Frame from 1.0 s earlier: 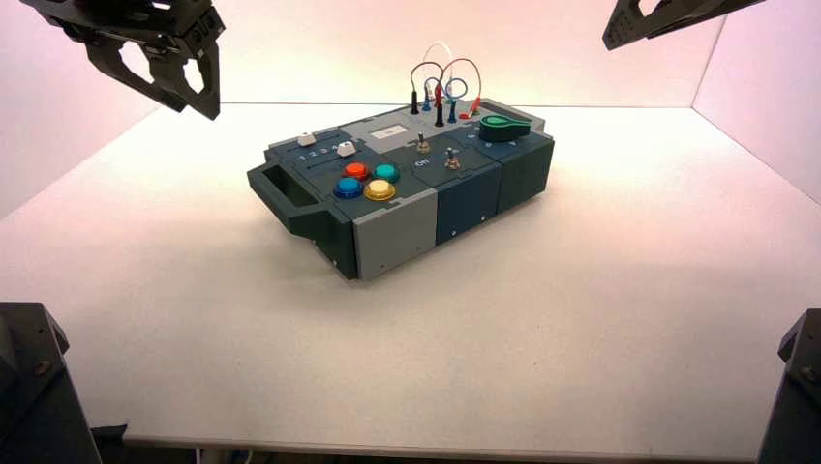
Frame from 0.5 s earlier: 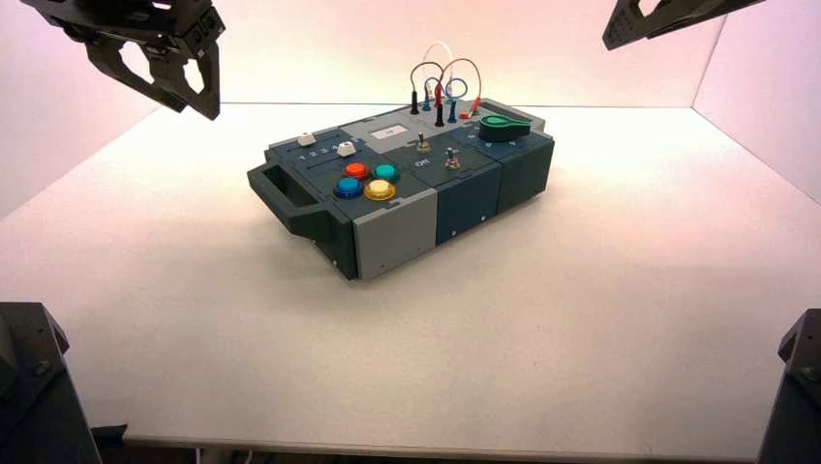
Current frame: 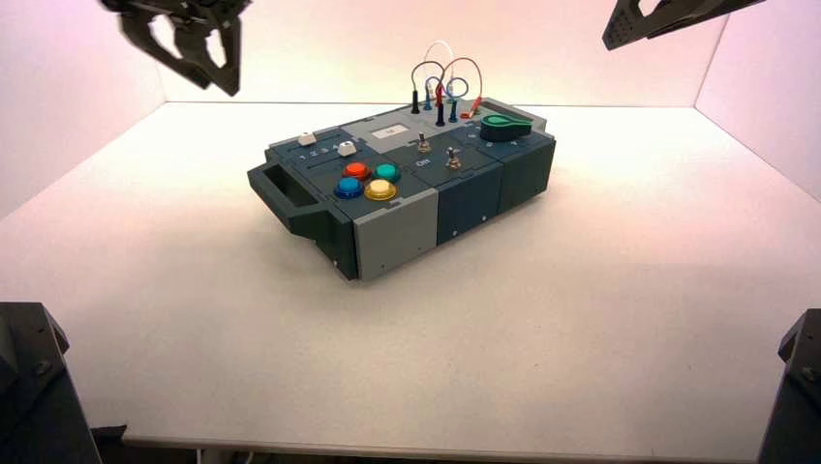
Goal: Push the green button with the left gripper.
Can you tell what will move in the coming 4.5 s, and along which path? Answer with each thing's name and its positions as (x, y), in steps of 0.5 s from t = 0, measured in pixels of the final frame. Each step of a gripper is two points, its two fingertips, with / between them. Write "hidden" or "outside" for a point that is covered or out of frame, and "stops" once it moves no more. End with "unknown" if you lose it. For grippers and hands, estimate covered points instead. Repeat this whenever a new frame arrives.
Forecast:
robot's left gripper: (183, 80)/(255, 101) (285, 99)/(289, 103) (359, 122)/(360, 123) (378, 132)/(379, 132) (402, 154)/(402, 154) (399, 169)/(399, 169) (400, 175)/(400, 175) (401, 150)/(402, 150) (353, 53)/(411, 94) (302, 71)/(364, 114)

